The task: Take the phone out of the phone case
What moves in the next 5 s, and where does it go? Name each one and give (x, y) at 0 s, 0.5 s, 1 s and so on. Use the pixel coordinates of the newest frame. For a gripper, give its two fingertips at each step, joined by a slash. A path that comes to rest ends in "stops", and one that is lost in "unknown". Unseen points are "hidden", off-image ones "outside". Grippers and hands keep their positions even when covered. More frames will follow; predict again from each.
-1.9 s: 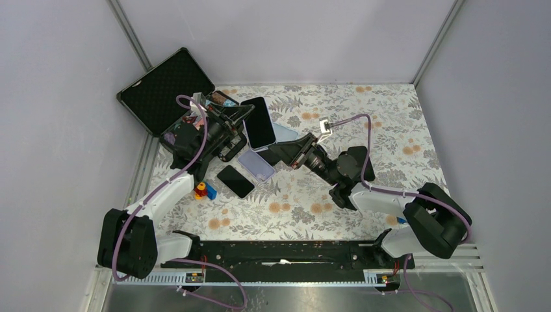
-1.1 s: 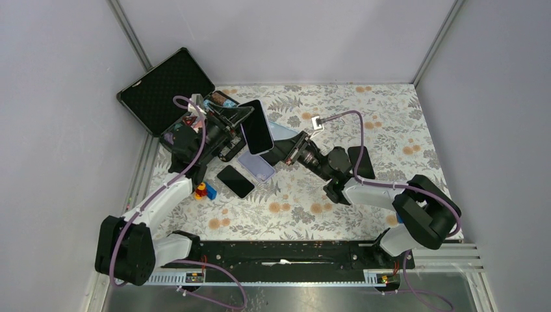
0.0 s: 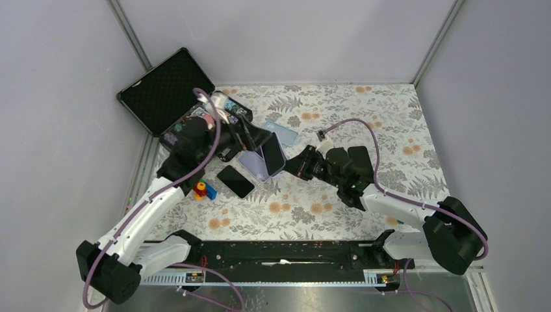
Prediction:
teal phone with black screen: (272, 154) hidden hidden hidden (276, 161) (275, 160) (261, 145) (254, 138) (255, 138) hidden hidden
lavender phone case: (273, 155) hidden hidden (280, 166) (280, 164) (279, 162) (288, 157) (307, 147) (320, 138) stops
robot's left gripper: (252, 130)/(271, 132) (274, 154)/(288, 167) (277, 167)/(287, 176) (277, 166)/(283, 171) (272, 160)/(277, 164) (269, 158)/(274, 161) (257, 151)/(258, 152) (243, 138)/(244, 138) (249, 143)/(250, 143) (256, 140)/(257, 141) (293, 138)/(294, 138)
robot's right gripper: (280, 164)/(281, 165) (285, 169)/(286, 169) (284, 171)/(285, 172) (284, 170)/(285, 171) (284, 168)/(286, 169) (281, 167)/(282, 168) (290, 167)/(292, 167) (319, 153)/(320, 154) (328, 144)/(330, 146) (335, 138)/(350, 146) (346, 142)/(365, 151)

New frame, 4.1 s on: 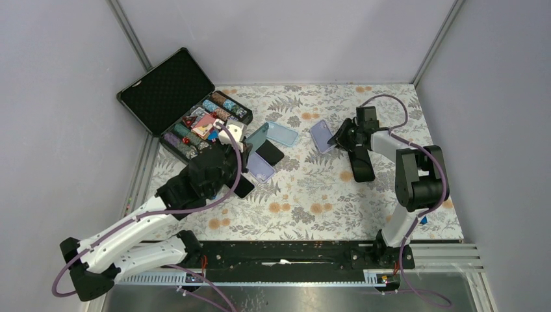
teal phone with black screen: (256, 139) hidden hidden hidden (313, 148) (309, 148) stops
robot's left gripper: (251, 144)/(252, 144) (261, 139)/(262, 139) (299, 139)/(300, 139) (306, 140)/(307, 140) (313, 145)/(314, 146) (310, 152)/(311, 155) (311, 156)/(314, 163) (312, 150)/(320, 166) (295, 129)/(315, 144) (281, 128)/(304, 138) (277, 130)/(300, 138)
robot's right gripper: (329, 142)/(333, 145) (339, 137)/(356, 146) (348, 145)/(367, 154) (359, 146)/(378, 157) (366, 145)/(385, 156) (370, 145)/(389, 156) (375, 146)/(394, 157) (372, 148)/(395, 160) (366, 151)/(389, 160) (356, 158)/(378, 160) (353, 162)/(373, 163)

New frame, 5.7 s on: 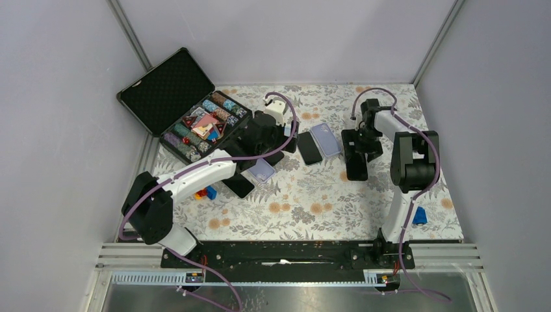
robot's right gripper: (346, 162)/(367, 161) (343, 157)/(365, 158) (342, 153)/(364, 155) (340, 158)/(362, 160) (360, 144)/(372, 148) (372, 161)/(381, 163) (363, 166)/(369, 166) (353, 167)/(369, 170) (334, 163)/(355, 171) stops

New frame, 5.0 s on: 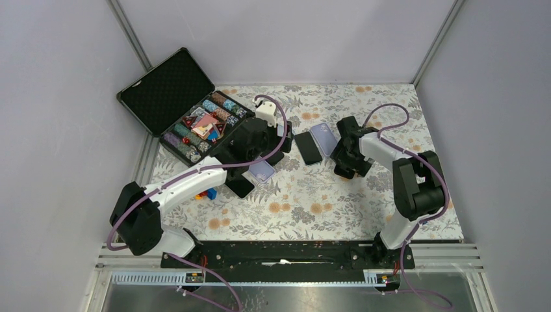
phone in black case: (349, 161) (346, 160) (345, 159) (344, 162) (336, 179) (334, 180) (336, 180) (330, 175) (310, 160) (294, 154) (288, 160)
robot's left gripper: (268, 129)/(293, 135) (267, 128)/(292, 134) (266, 127)/(291, 133) (264, 126)/(289, 131) (265, 125)/(290, 131) (261, 128)/(286, 133) (261, 127)/(286, 132) (270, 131)/(294, 136) (274, 136)/(295, 136) (278, 146)/(295, 143) (283, 149)/(291, 146)
robot's right gripper: (338, 163)/(358, 175) (331, 165)/(351, 176) (331, 163)/(349, 174) (332, 166)/(347, 176) (321, 187)/(343, 198) (320, 180)/(341, 190) (326, 180)/(342, 188) (323, 177)/(339, 186) (300, 162)/(312, 166) (288, 158)/(295, 162) (282, 167)/(293, 168)

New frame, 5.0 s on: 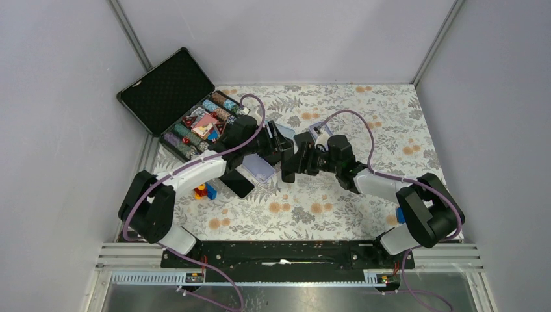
phone in black case: (288, 160) (288, 160) (286, 157) (280, 132) (270, 113) (265, 112) (262, 115) stops
robot's left gripper: (282, 149)/(292, 145) (287, 150)/(289, 149) (284, 149)/(285, 148) (280, 120)/(281, 120) (268, 101)/(268, 101) (262, 100)/(262, 100) (259, 101)/(258, 101) stops
robot's right gripper: (282, 166)/(292, 168) (281, 166)/(293, 167) (284, 160)/(299, 157) (295, 145)/(307, 143) (289, 135)/(289, 134) (289, 138)/(288, 133) (287, 138)/(286, 133) (285, 137)/(285, 133) (284, 134)/(284, 132) (281, 134)/(281, 134) (283, 140)/(286, 136)

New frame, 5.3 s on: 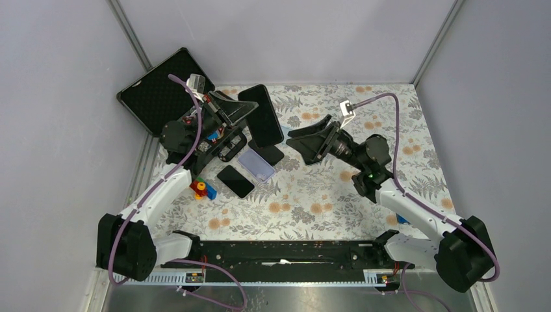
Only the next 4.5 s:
robot's right gripper: (287, 140)/(289, 132) (281, 138)/(282, 134) (281, 138)/(281, 138) (279, 140)/(279, 140) (281, 144)/(282, 137) (283, 139)/(283, 130) (280, 135)/(280, 131) (278, 133)/(279, 132) (278, 135)/(281, 130) (274, 152)/(274, 145)

